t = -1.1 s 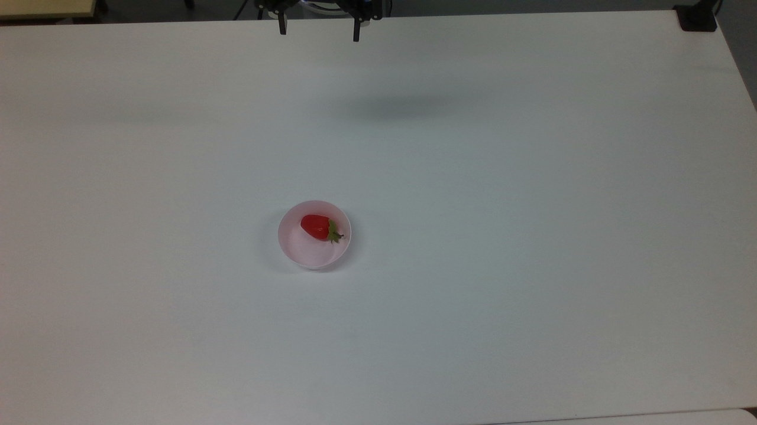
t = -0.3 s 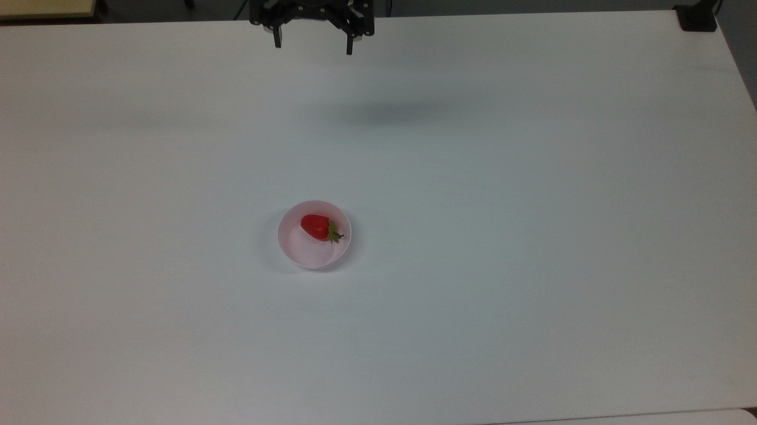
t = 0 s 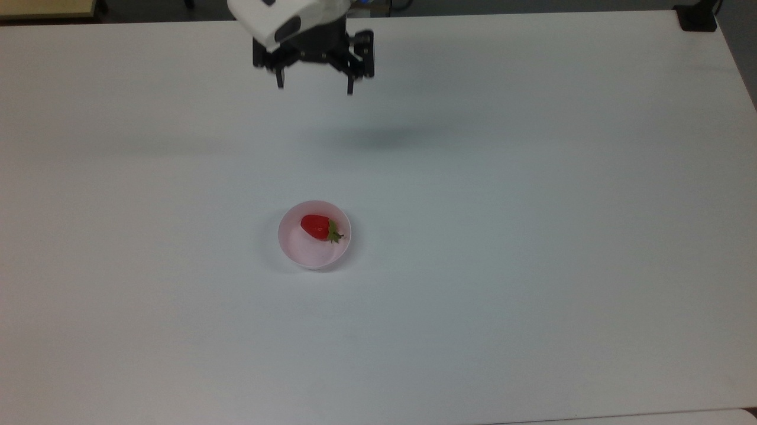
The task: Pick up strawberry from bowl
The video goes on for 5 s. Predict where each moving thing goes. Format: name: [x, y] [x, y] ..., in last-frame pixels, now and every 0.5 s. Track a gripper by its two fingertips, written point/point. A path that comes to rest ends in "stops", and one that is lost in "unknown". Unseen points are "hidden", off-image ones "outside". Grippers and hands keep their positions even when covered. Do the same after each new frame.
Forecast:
red toy strawberry: [321, 228] [321, 228] [321, 228] [321, 228] [321, 228] [321, 228] [321, 228] [317, 234] [296, 225] [220, 215] [169, 227]
gripper: [284, 85]/[346, 90] [288, 145]/[347, 154] [285, 195]/[343, 189] [286, 212]/[333, 191] [290, 233]/[322, 213] [291, 239]/[321, 219] [298, 243]/[327, 223] [303, 243]/[323, 230] [297, 226]/[322, 218] [195, 212]/[221, 211] [155, 225]/[181, 227]

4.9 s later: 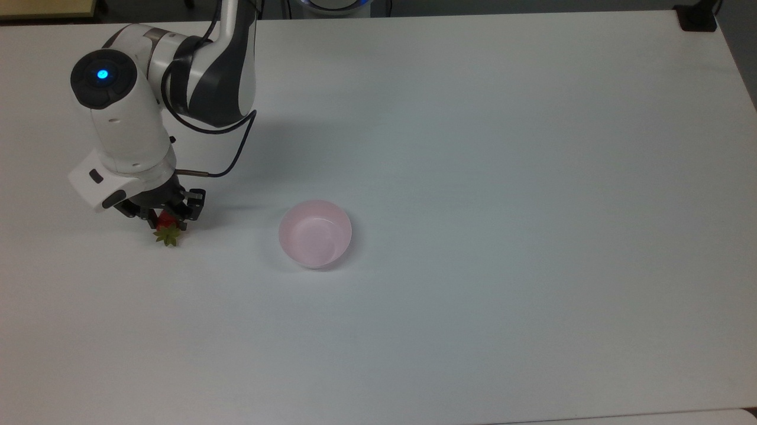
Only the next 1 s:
gripper: [157, 225]/[182, 227] [134, 214]/[190, 218] [199, 140]/[263, 146]

